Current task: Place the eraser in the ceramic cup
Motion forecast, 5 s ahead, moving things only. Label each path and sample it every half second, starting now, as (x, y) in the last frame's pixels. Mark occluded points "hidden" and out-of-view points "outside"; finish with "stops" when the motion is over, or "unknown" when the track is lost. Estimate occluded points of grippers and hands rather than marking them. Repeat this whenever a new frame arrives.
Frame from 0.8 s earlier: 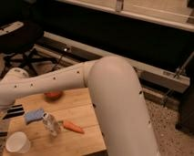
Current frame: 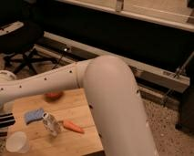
black striped eraser: (4, 121) (2, 126) (1, 131) (2, 132) (4, 134) (5, 137) (6, 140) (10, 141) (12, 141) (14, 141) (14, 141)

